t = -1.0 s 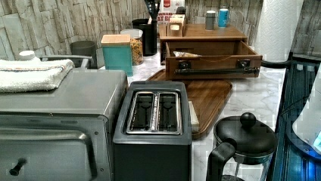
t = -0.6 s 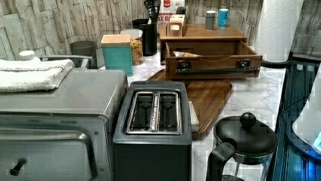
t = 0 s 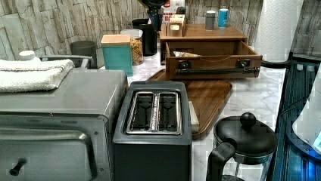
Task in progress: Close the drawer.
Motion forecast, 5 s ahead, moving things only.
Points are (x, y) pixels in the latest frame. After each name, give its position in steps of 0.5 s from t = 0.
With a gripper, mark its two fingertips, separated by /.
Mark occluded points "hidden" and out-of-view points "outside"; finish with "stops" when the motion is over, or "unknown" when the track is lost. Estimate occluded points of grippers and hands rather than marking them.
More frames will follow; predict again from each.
wooden drawer with black handle: (211, 60) (211, 60) (211, 60) (211, 60) (211, 60) (211, 60) (210, 59) (208, 56) (205, 53) (204, 52) (203, 50)
black robot gripper: (156, 31)/(159, 31) (159, 46)/(161, 46) (174, 60)/(176, 60) (189, 74)/(192, 74) (200, 77)/(203, 77) (210, 78)/(213, 78) (215, 80)/(218, 80) (218, 78)/(221, 78) (211, 69)/(214, 69) (208, 64)/(211, 64) (205, 59)/(208, 59)

